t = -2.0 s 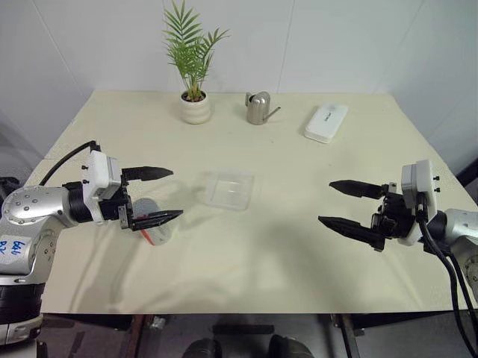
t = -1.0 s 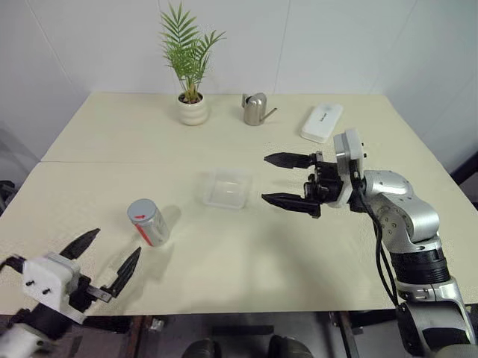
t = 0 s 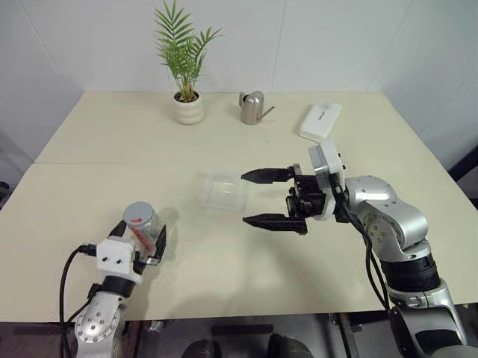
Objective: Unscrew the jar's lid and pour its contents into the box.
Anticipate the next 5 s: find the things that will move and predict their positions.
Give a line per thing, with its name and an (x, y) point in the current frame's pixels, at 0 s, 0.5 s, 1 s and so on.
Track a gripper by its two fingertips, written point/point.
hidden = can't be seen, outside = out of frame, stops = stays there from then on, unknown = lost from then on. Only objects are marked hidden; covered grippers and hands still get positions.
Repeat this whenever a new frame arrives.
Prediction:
silver jar with red stripe: (146, 227) (148, 226) (172, 212) (212, 200) (222, 201) (233, 202) (232, 198) (223, 192) (227, 189) stops
gray lid with red arrow: (138, 214) (141, 213) (167, 199) (209, 186) (220, 186) (231, 186) (230, 180) (220, 174) (225, 171) (224, 168) (223, 167)
left gripper: (125, 219)/(165, 225) (133, 214)/(169, 217) (163, 200)/(189, 208) (216, 189)/(229, 210) (228, 189)/(239, 212) (240, 189)/(250, 215) (239, 184)/(250, 209) (229, 178)/(241, 198) (234, 175)/(246, 194) stops
right gripper: (240, 177)/(242, 219) (243, 179)/(244, 220) (240, 174)/(234, 210) (215, 159)/(203, 191) (216, 166)/(213, 196) (216, 173)/(222, 201) (219, 162)/(226, 194) (221, 140)/(218, 180) (210, 142)/(202, 179) (229, 138)/(221, 173) (259, 134)/(253, 165)

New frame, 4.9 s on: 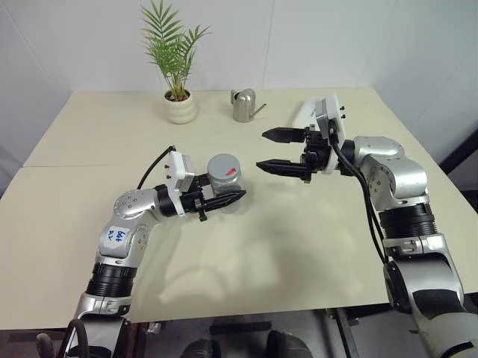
right gripper: (261, 134)/(255, 164) (249, 135)/(244, 167) (237, 136)/(232, 170) (241, 130)/(234, 163) (214, 145)/(206, 181) (211, 145)/(203, 180) (237, 139)/(232, 173) (247, 134)/(241, 165) (210, 148)/(203, 184) (221, 148)/(216, 182) (242, 141)/(240, 174)

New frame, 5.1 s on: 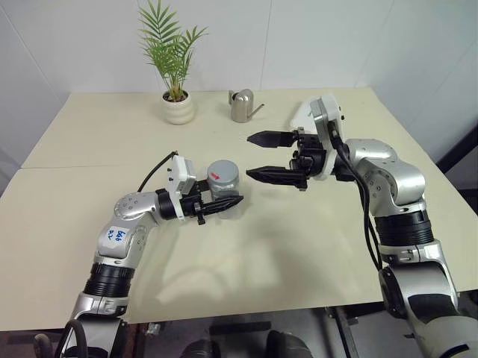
silver jar with red stripe: (225, 191) (226, 191) (222, 191) (217, 192) (213, 190) (204, 172) (185, 150) (223, 134) (214, 133) (173, 131) (132, 175)
gray lid with red arrow: (223, 172) (224, 173) (256, 184) (296, 198) (329, 214) (329, 216) (338, 216) (336, 214) (338, 216) (332, 214) (330, 216)
left gripper: (231, 178)/(243, 197) (232, 178)/(245, 198) (228, 179)/(241, 198) (223, 179)/(236, 198) (219, 177)/(232, 195) (210, 162)/(223, 177) (196, 144)/(202, 159) (232, 140)/(240, 129) (223, 138)/(231, 128) (183, 132)/(176, 117) (119, 166)/(146, 169)
right gripper: (246, 139)/(246, 172) (218, 152)/(216, 185) (251, 167)/(245, 194) (294, 184)/(284, 203) (329, 204)/(316, 216) (317, 171)/(303, 195) (296, 177)/(285, 204) (297, 173)/(282, 195) (296, 169)/(281, 192) (296, 176)/(281, 200) (288, 189)/(276, 219)

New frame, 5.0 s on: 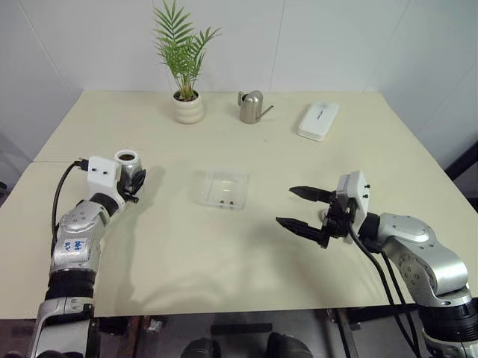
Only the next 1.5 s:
silver jar with red stripe: (132, 175) (127, 183) (124, 186) (122, 187)
left gripper: (119, 166)/(146, 169) (116, 181)/(141, 193) (114, 195)/(138, 217) (128, 198)/(149, 227)
right gripper: (288, 189)/(276, 219) (289, 191)/(277, 222) (290, 194)/(279, 225) (296, 192)/(286, 225)

